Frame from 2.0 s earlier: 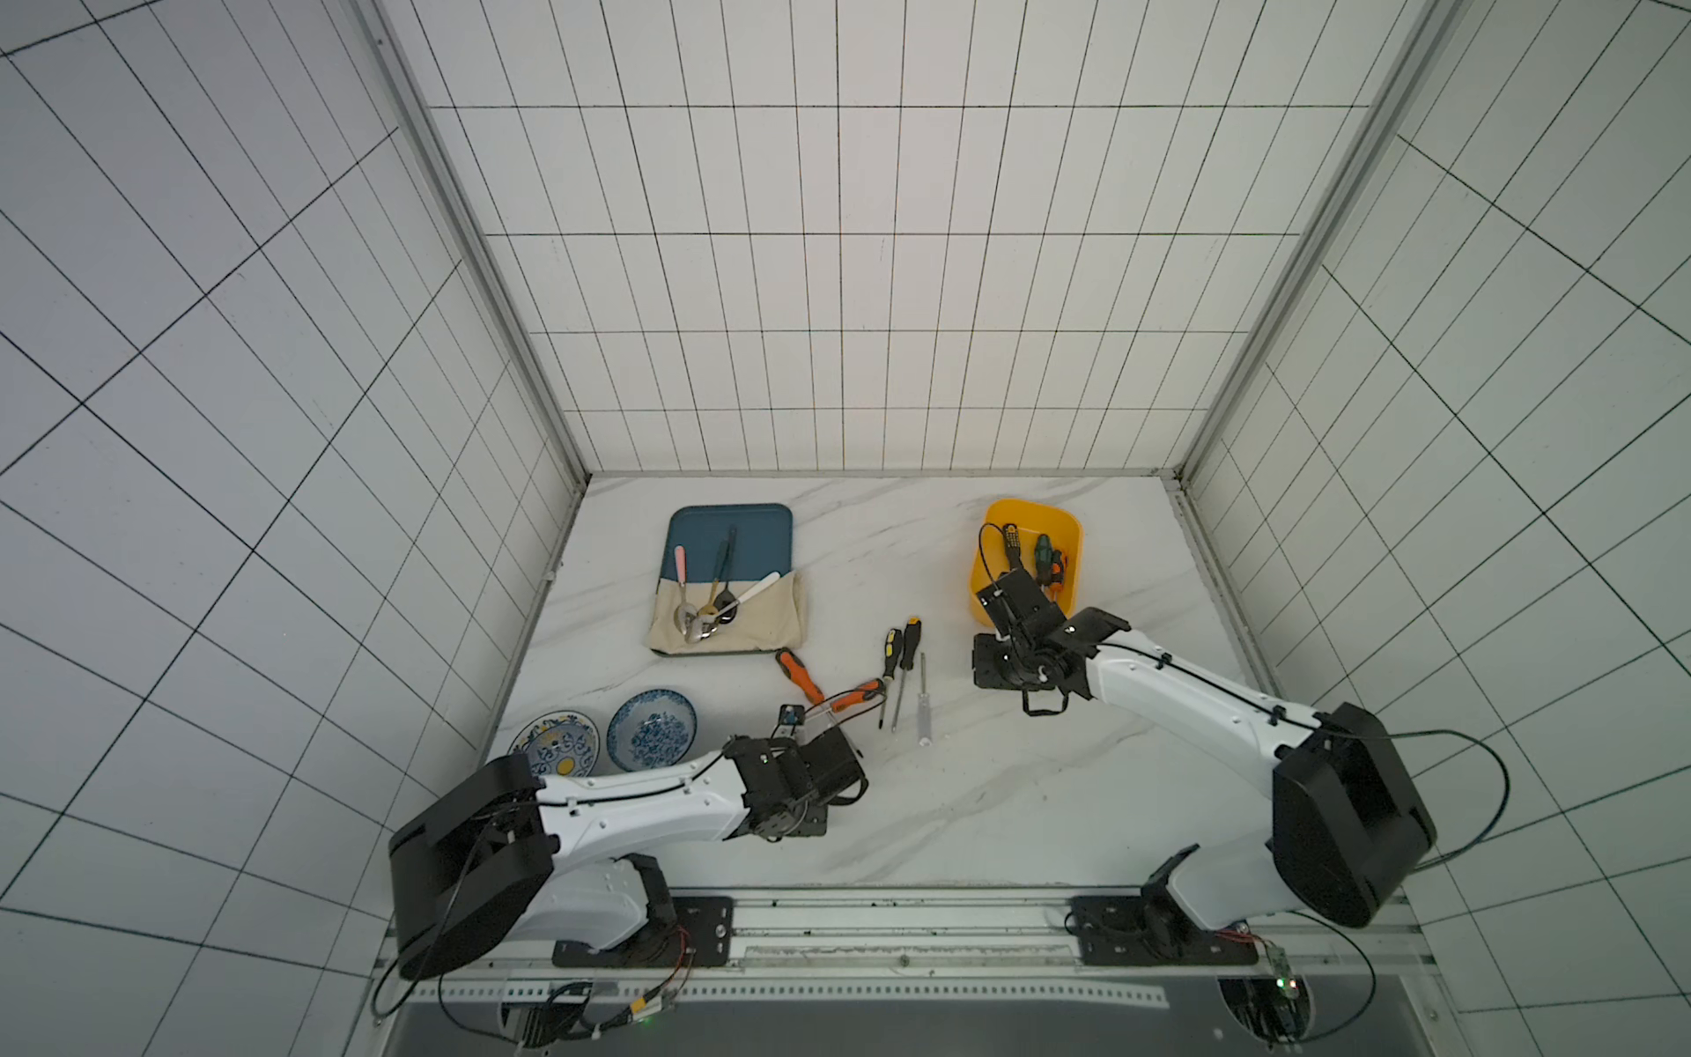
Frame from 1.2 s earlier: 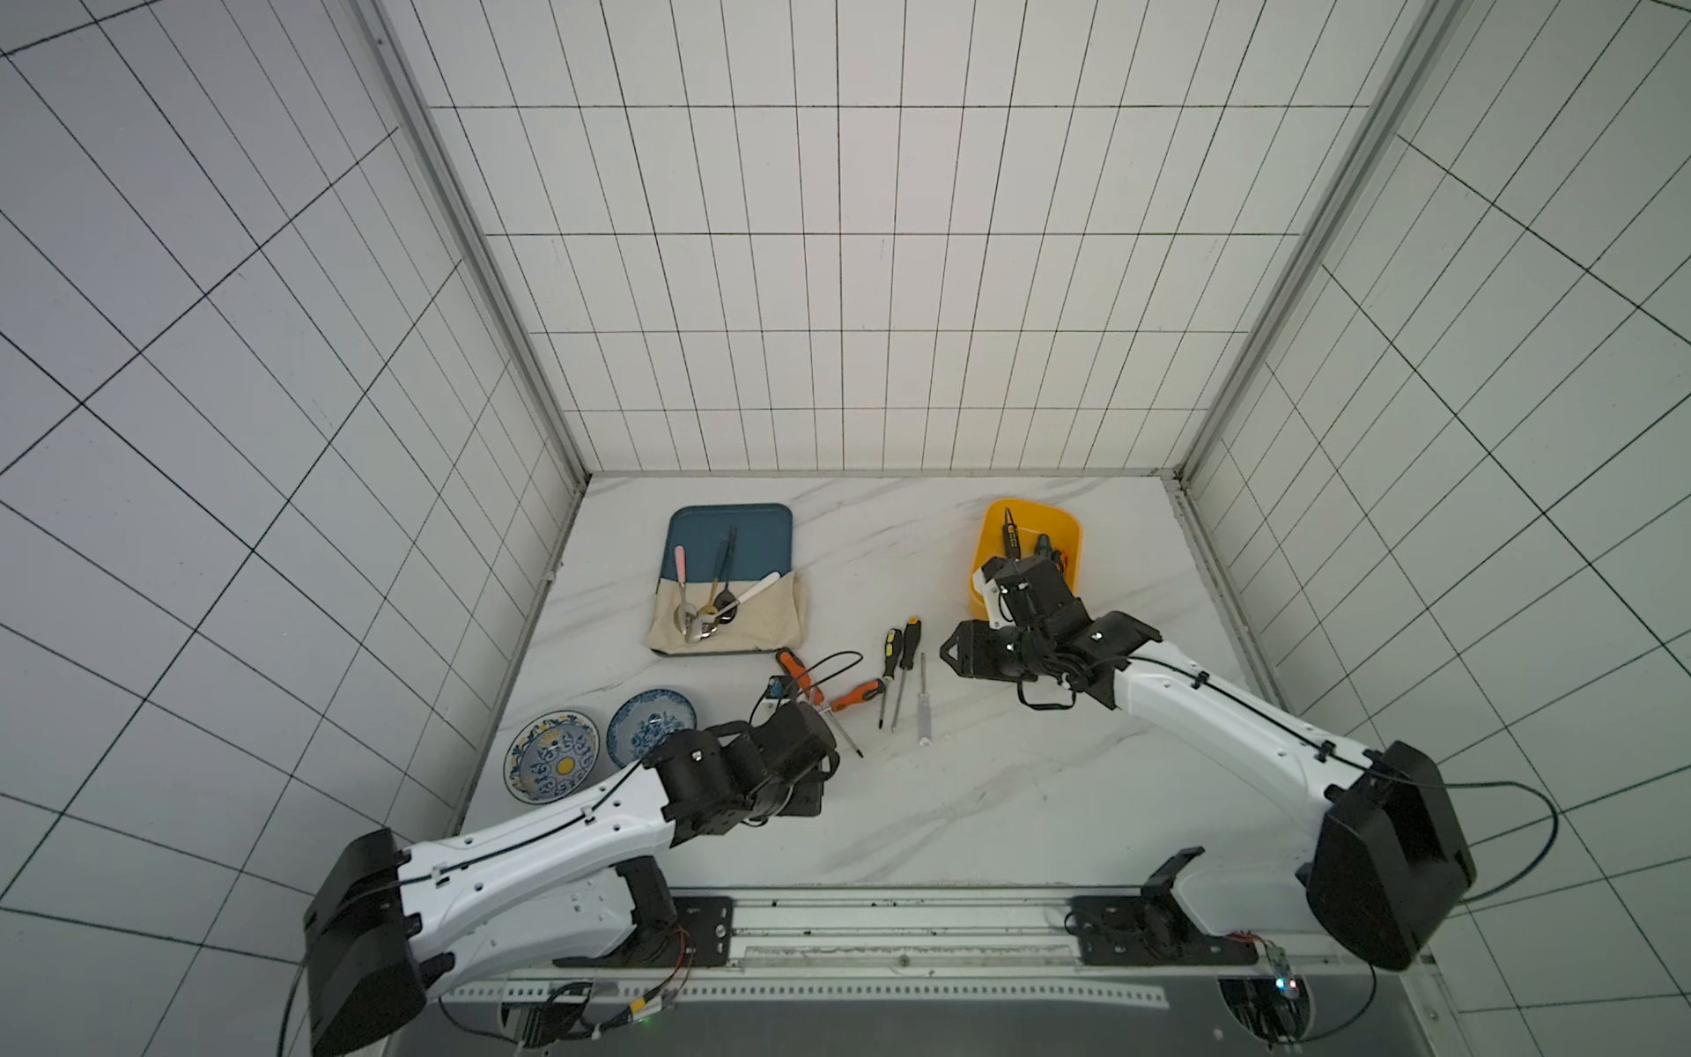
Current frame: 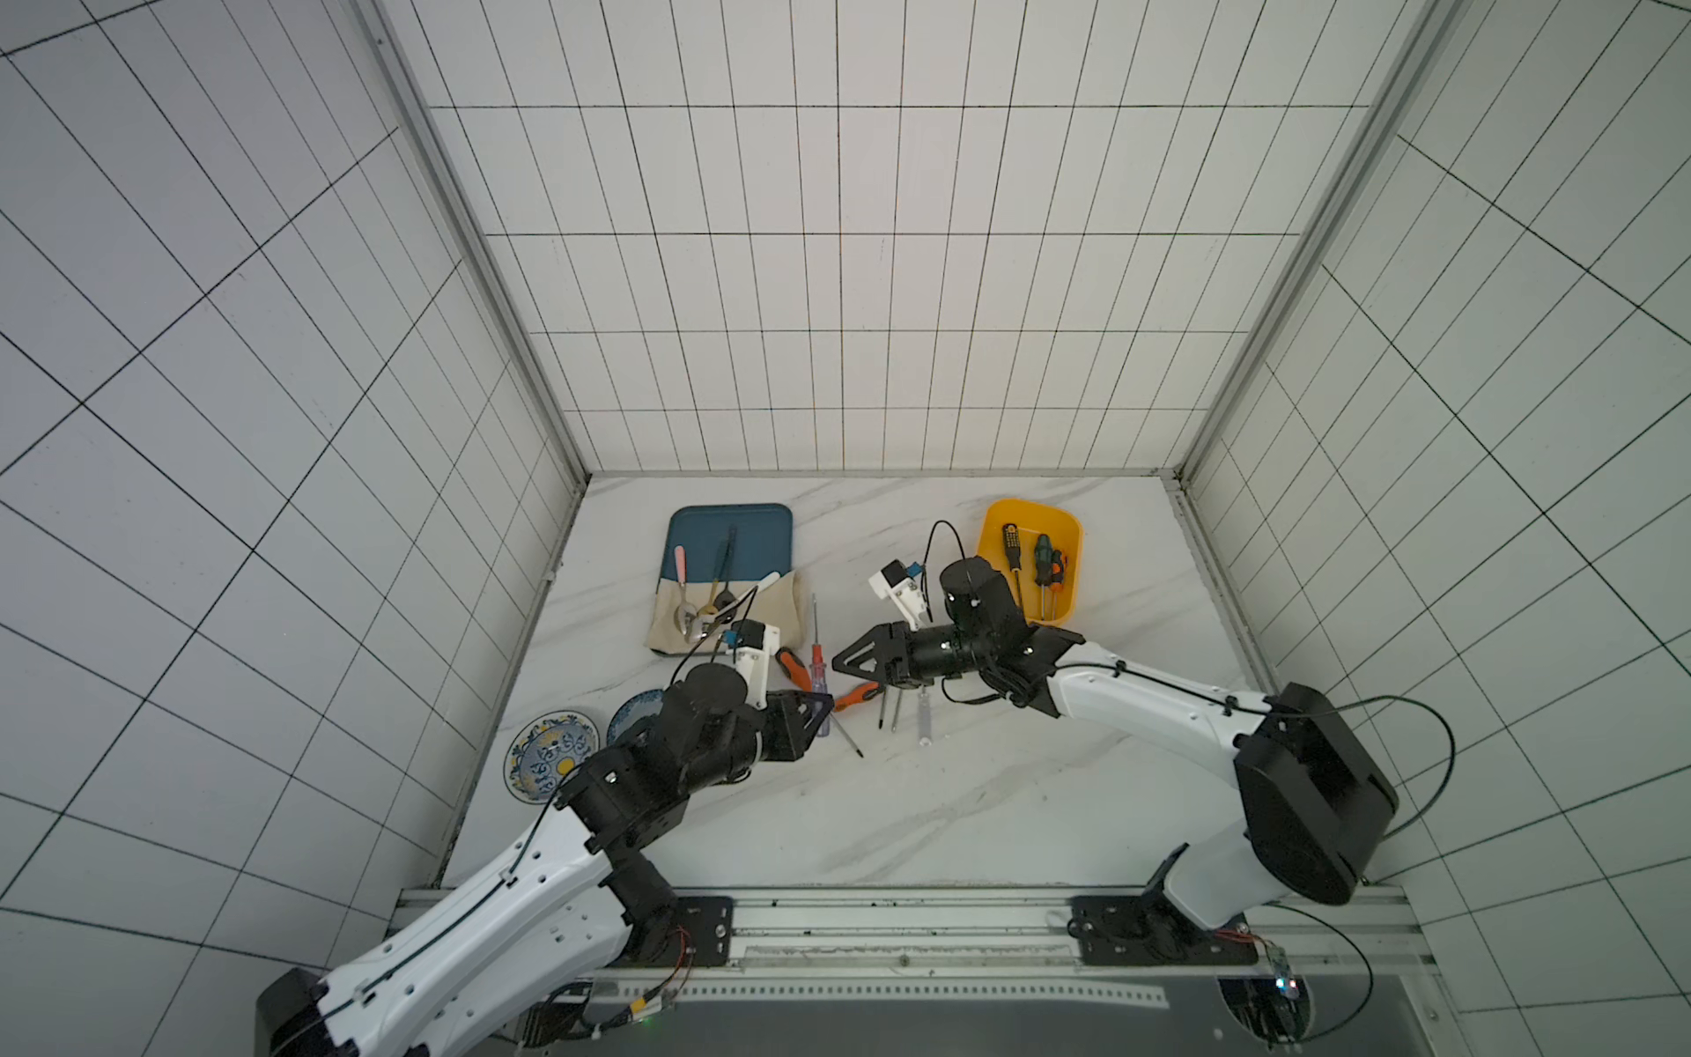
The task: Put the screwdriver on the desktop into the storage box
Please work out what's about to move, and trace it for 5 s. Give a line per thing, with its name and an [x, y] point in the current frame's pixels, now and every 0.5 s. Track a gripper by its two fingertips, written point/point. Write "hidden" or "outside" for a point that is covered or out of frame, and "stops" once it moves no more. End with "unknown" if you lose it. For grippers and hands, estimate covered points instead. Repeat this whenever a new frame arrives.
blue and red handled screwdriver: [819, 671] [819, 674] [832, 676] [832, 676] [843, 674] [951, 598] [1038, 541] [1034, 564] [1032, 570] [1031, 573] hidden
robot's left gripper: [819, 701]/[831, 700] [821, 706]/[832, 705] [832, 709]/[842, 708] [832, 708]/[842, 707] [812, 704]/[842, 701] [779, 720]/[816, 710] [775, 731]/[815, 719] [765, 740]/[806, 727] [760, 744]/[802, 731] [754, 747]/[800, 729] [789, 707]/[830, 690]
robot's right gripper: [832, 665]/[846, 669] [826, 662]/[838, 664] [817, 663]/[826, 666] [820, 663]/[823, 664] [835, 654]/[839, 655] [974, 551]/[979, 554] [1042, 520]/[1049, 523] [1037, 548]/[1044, 551] [1030, 550]/[1050, 554] [1024, 532]/[1047, 537] [998, 618]/[1022, 622]

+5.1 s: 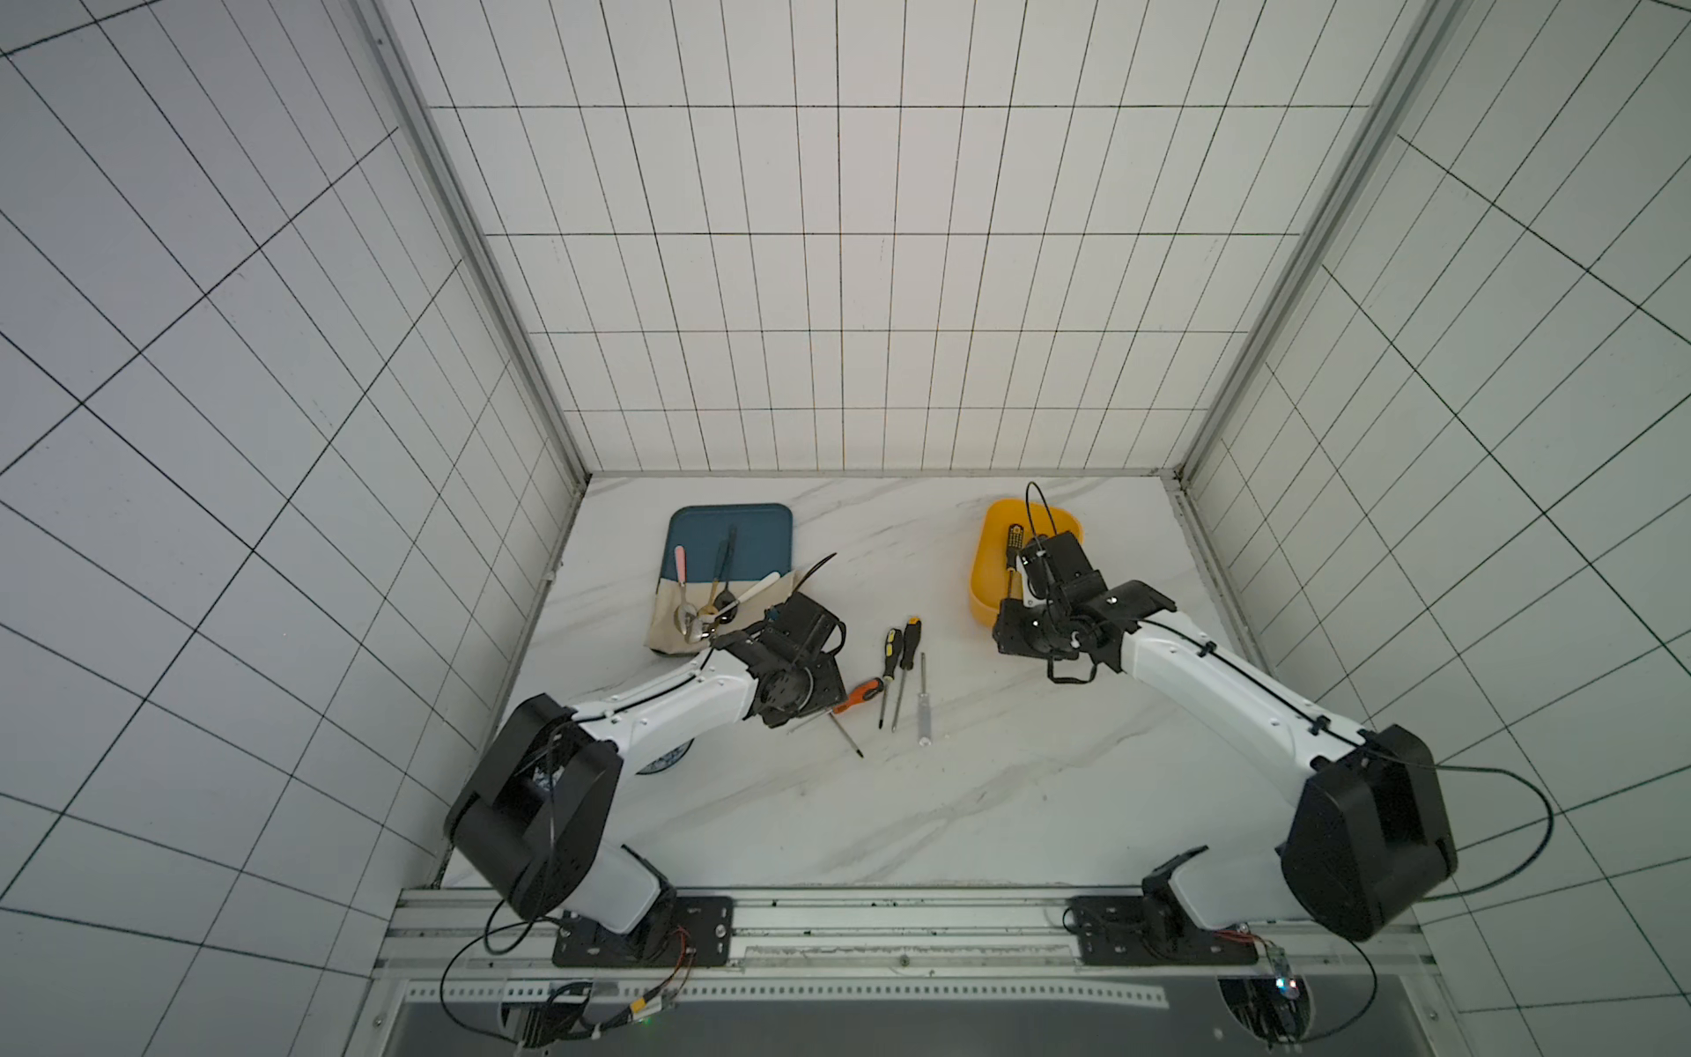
short orange screwdriver: [840, 703] [840, 703] [832, 713] [845, 719] [856, 722] [859, 709] [859, 682] [859, 682] [864, 684] [877, 674] [946, 618]
robot's left gripper: [796, 705]/[837, 689] [834, 685]/[877, 682] [831, 702]/[872, 702] [842, 711]/[874, 713] [855, 715]/[862, 716] [858, 691]/[868, 691] [859, 675]/[869, 675] [861, 675]/[870, 675] [866, 677]/[875, 677] [859, 677]/[881, 677] [824, 679]/[860, 672]
robot's right gripper: [996, 632]/[1020, 635] [1009, 655]/[1034, 659] [1014, 665]/[1038, 669] [1015, 671]/[1039, 675] [1014, 670]/[1038, 675] [984, 660]/[1012, 667] [907, 648]/[925, 654] [860, 649]/[875, 654] [851, 646]/[859, 649] [855, 645]/[863, 648] [953, 573]/[964, 580]

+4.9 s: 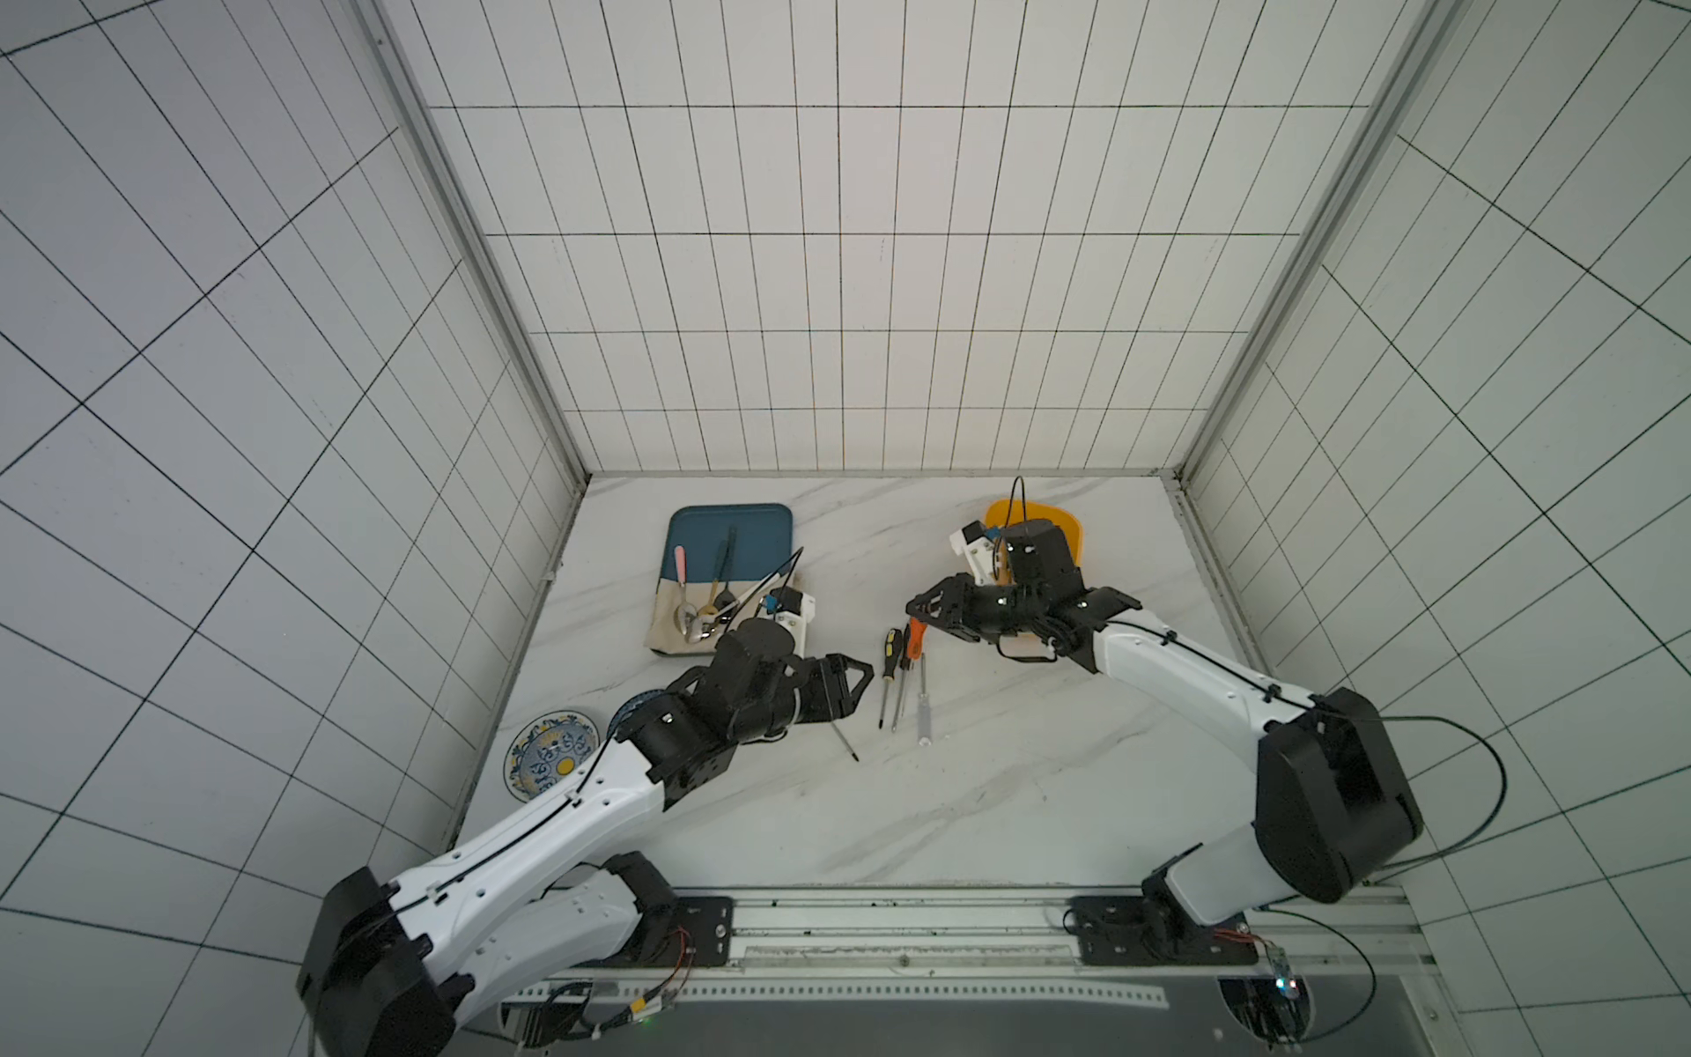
short orange screwdriver: [914, 645] [1033, 544] [1013, 554] [995, 565] stops
long orange screwdriver: [816, 700] [816, 700] [816, 700] [816, 700] [816, 700] [816, 700] [816, 700] [816, 700] [816, 702] [816, 705] [848, 674]
robot's left gripper: [836, 675]/[870, 670] [809, 702]/[845, 692] [792, 710]/[829, 699] [785, 717]/[822, 704] [782, 728]/[821, 713] [788, 717]/[826, 698] [788, 702]/[821, 686] [778, 696]/[811, 679] [787, 683]/[805, 674] [794, 684]/[809, 676] [829, 641]/[845, 634]
robot's right gripper: [908, 608]/[918, 613] [1041, 508]/[1054, 517] [1014, 527]/[1028, 533] [989, 540]/[1003, 545] [997, 521]/[1019, 529] [1000, 562]/[1024, 570] [1006, 619]/[1030, 628] [999, 627]/[1023, 635] [991, 634]/[1016, 641] [976, 638]/[1002, 645] [897, 642]/[915, 644]

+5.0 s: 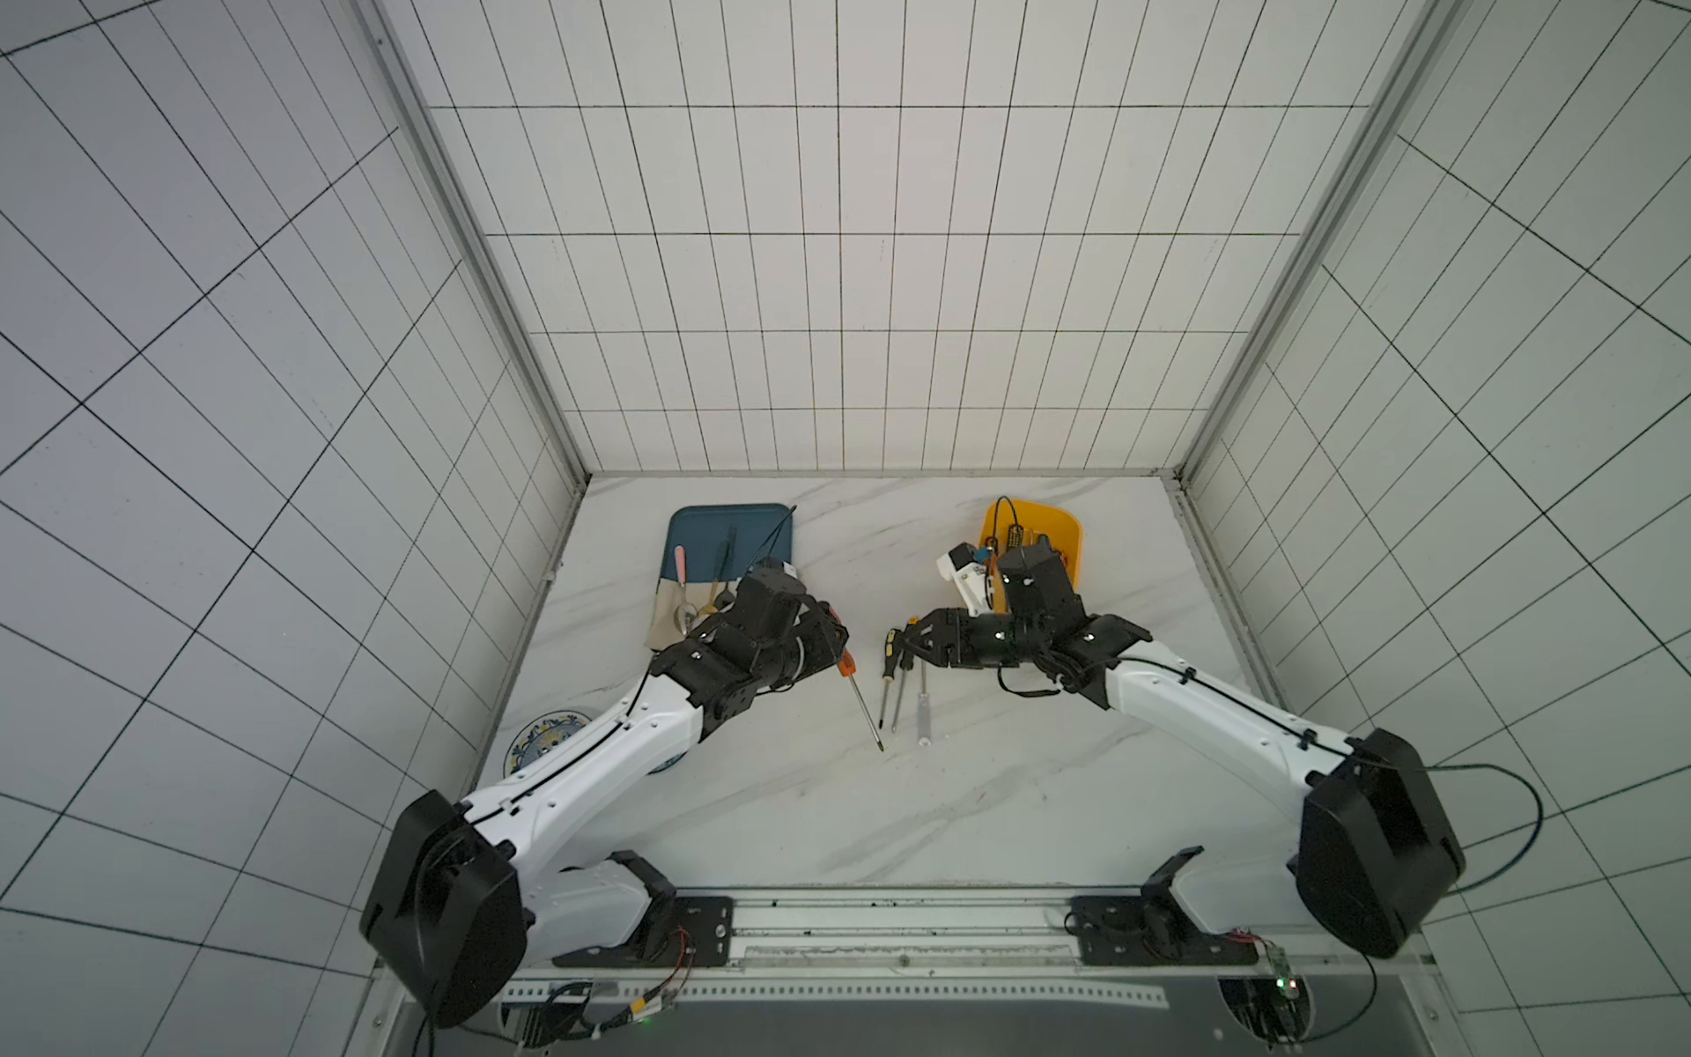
long orange screwdriver: [848, 674] [861, 663] [859, 669] [859, 669] [938, 615] [1040, 549] [1018, 548] [1001, 559] stops
robot's left gripper: [829, 641]/[845, 634] [841, 627]/[855, 620] [837, 636]/[851, 629] [845, 632]/[858, 626] [795, 639]/[829, 621] [792, 696]/[829, 678] [783, 708]/[820, 690] [783, 714]/[821, 695] [803, 708]/[841, 693] [863, 670]/[886, 664] [865, 664]/[891, 661]
robot's right gripper: [897, 642]/[915, 644] [860, 657]/[875, 659] [856, 649]/[869, 649] [849, 660]/[853, 660] [915, 617]/[922, 621] [1027, 535]/[1036, 542] [1011, 530]/[1021, 535] [997, 541]/[1016, 549] [1029, 526]/[1050, 536] [1045, 613]/[1066, 624] [1050, 647]/[1072, 658]

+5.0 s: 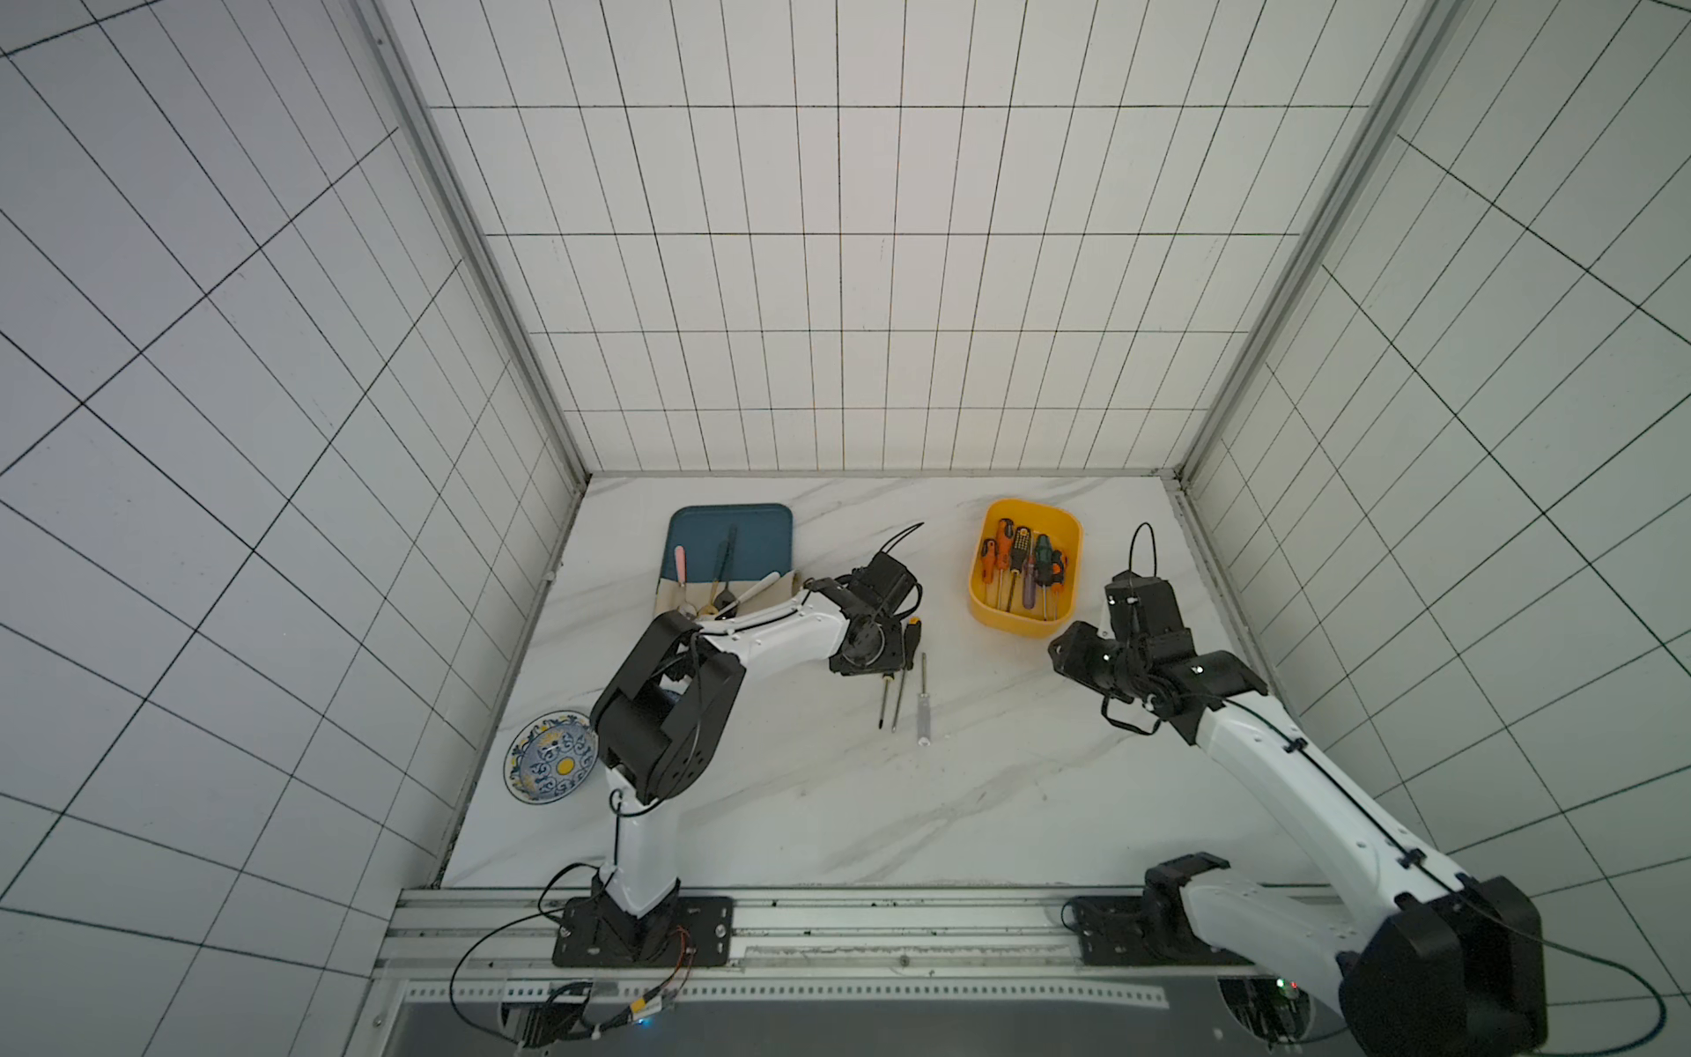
black and yellow striped screwdriver: [888, 674] [888, 674] [885, 674] [864, 674] [864, 672] [875, 669] [883, 667] [969, 601] [1038, 554] [1038, 564] [1038, 574]
robot's left gripper: [866, 662]/[891, 660] [876, 664]/[899, 665] [883, 669]/[891, 669] [860, 660]/[869, 660] [859, 660]/[867, 659] [876, 656]/[883, 656] [883, 656]/[890, 656] [841, 675]/[874, 669] [824, 695]/[858, 686] stops
robot's right gripper: [1050, 647]/[1072, 658] [1050, 649]/[1072, 660] [1049, 652]/[1071, 663] [1001, 650]/[1025, 659] [913, 636]/[929, 641] [873, 622]/[886, 626] [865, 628]/[872, 630] [950, 568]/[959, 574] [1040, 523]/[1053, 530] [1038, 553]/[1052, 559] [1042, 539]/[1063, 547]

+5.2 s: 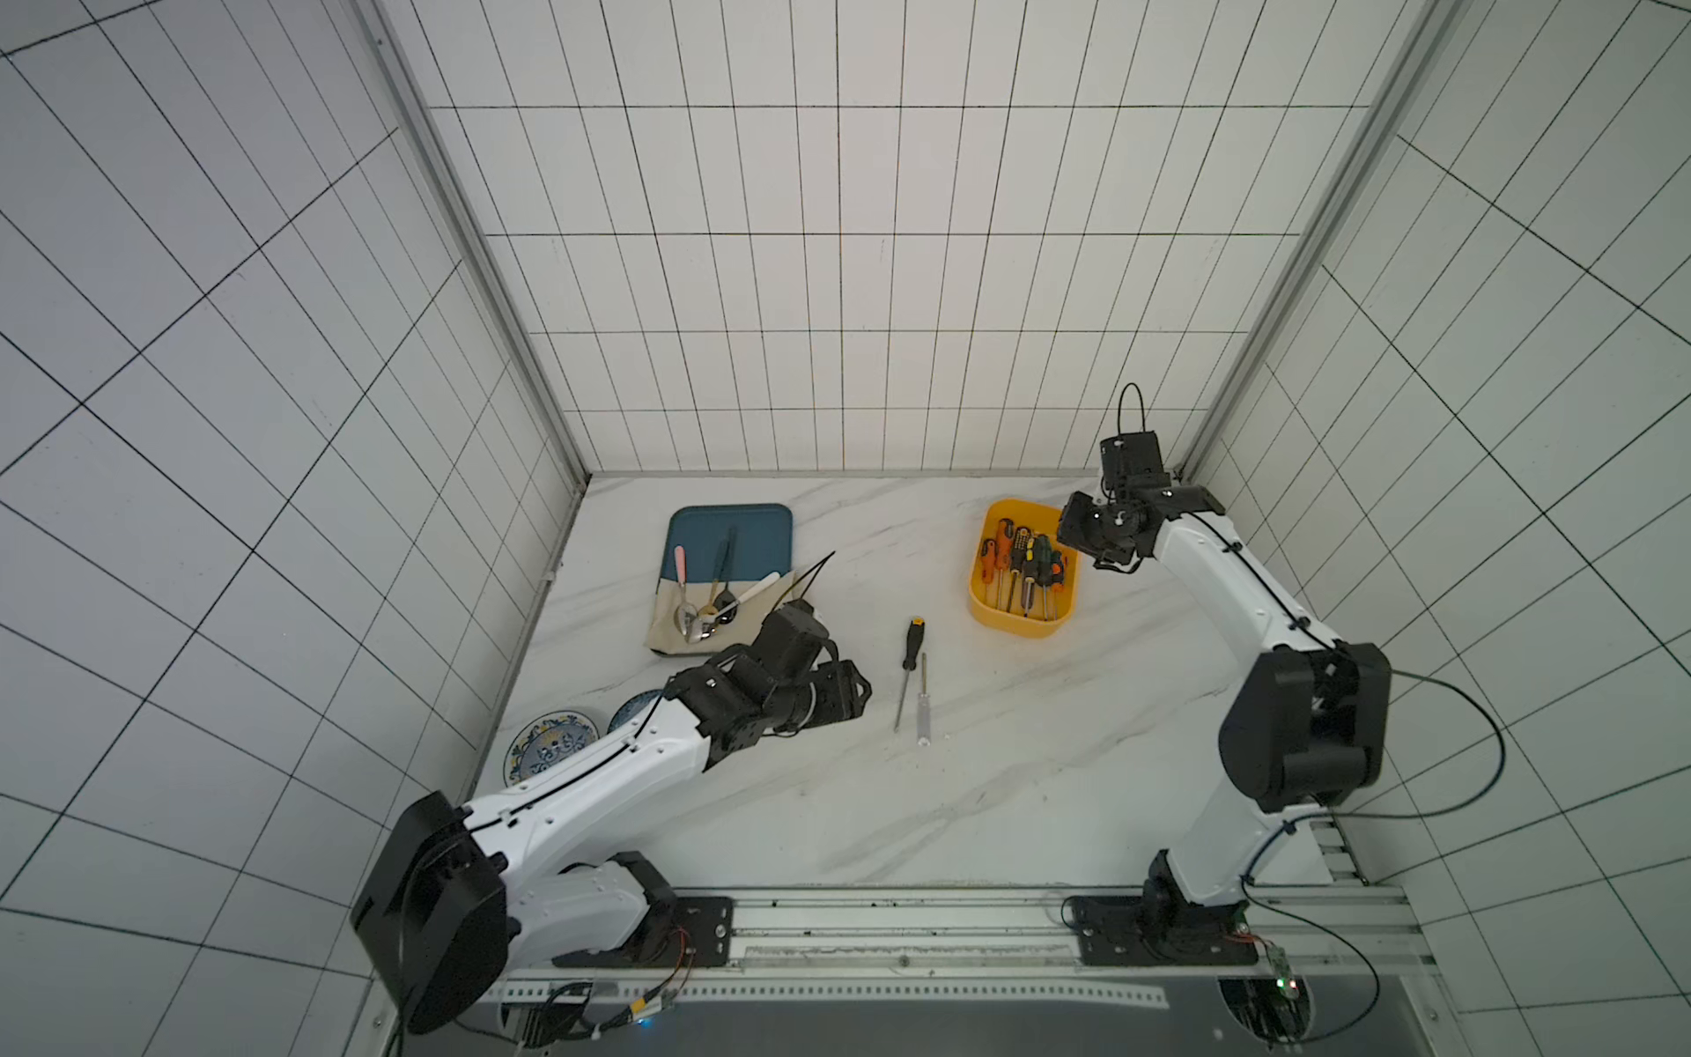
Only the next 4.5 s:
black screwdriver with yellow cap: [906, 669] [906, 669] [906, 669] [904, 670] [890, 662] [879, 655] [890, 674] [900, 680] [905, 674] [962, 597]
robot's left gripper: [829, 700]/[868, 690] [879, 667]/[911, 662] [892, 657]/[920, 657] [893, 655]/[917, 657] [891, 658]/[900, 659] [877, 625]/[886, 624] [892, 653]/[900, 653] [904, 657]/[911, 658] [906, 656]/[914, 657] [848, 666]/[878, 663]
robot's right gripper: [1057, 530]/[1078, 540] [1050, 625]/[1073, 636] [1064, 657]/[1086, 668] [1060, 660]/[1082, 671] [1046, 660]/[1069, 672] [983, 632]/[1001, 642] [916, 637]/[928, 642] [892, 636]/[901, 639] [889, 633]/[894, 635] [960, 554]/[971, 560]

